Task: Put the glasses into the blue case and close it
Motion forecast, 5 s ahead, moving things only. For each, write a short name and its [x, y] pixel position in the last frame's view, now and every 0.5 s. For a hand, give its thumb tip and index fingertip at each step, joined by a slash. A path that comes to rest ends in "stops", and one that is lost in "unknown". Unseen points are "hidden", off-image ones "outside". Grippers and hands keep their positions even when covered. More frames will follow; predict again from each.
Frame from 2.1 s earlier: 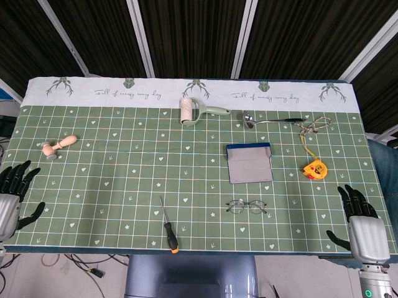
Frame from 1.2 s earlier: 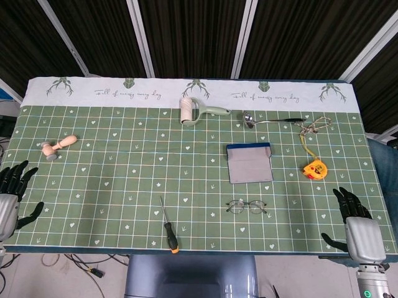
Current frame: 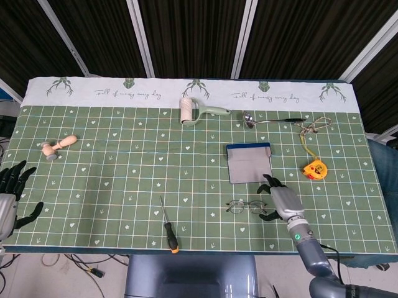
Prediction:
thin-framed glasses: [246, 207] [246, 207] [246, 207] [246, 206] [246, 205] [244, 201] [247, 191] [255, 171] [257, 160] [254, 159] [251, 158]
right robot hand: [260, 215]/[258, 192] [252, 212]/[251, 194] [247, 207]/[248, 196] [246, 204]/[248, 197] [246, 203]/[247, 199] [245, 202]/[246, 198] [248, 191]/[249, 188] [256, 171]/[257, 167] [257, 159]/[258, 155] [254, 158]/[254, 155] [251, 156]/[251, 153]

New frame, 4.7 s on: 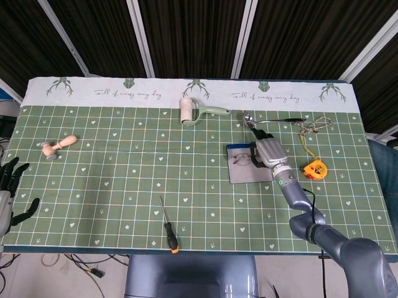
right robot hand: [252, 158]/[252, 154] [250, 156]/[249, 152] [252, 158]/[250, 149] [249, 167]/[244, 142] [254, 177]/[245, 154] [256, 178]/[248, 156] [257, 176]/[249, 156] [256, 170]/[248, 150] [254, 171]/[249, 147] [259, 179]/[253, 148] [260, 186]/[255, 155]

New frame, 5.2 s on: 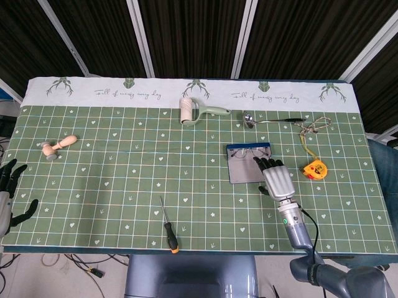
thin-framed glasses: [249, 152] [249, 152] [249, 152] [249, 152] [249, 151] [248, 148] [247, 146] [246, 144] [246, 144] [245, 143] [240, 154]
blue folding glasses case: [249, 163] [249, 163] [249, 163] [249, 163] [249, 162] [249, 158] [247, 152] [246, 148] [246, 148] [244, 147] [239, 157]
right robot hand: [259, 188]/[254, 158] [259, 186]/[254, 158] [258, 184]/[254, 157] [257, 183]/[254, 158] [257, 182]/[254, 159] [258, 176]/[254, 160] [255, 168]/[253, 155] [252, 161]/[251, 150] [251, 159]/[251, 152] [250, 160]/[250, 154] [244, 170]/[244, 164]

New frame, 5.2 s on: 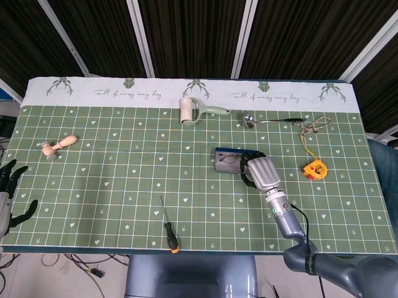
thin-framed glasses: [238, 159] [234, 167] [230, 165] [226, 161] hidden hidden hidden hidden hidden hidden hidden
blue folding glasses case: [237, 161] [233, 169] [230, 165] [227, 161] [224, 158] [223, 156] [221, 155] stops
right robot hand: [242, 174]/[242, 168] [240, 180]/[239, 172] [237, 176]/[236, 166] [234, 169]/[234, 156] [232, 163]/[231, 150] [230, 159]/[228, 146] [227, 156]/[225, 142] [223, 158]/[219, 134] [223, 164]/[216, 127] [238, 170]/[232, 134] [275, 191]/[274, 153]

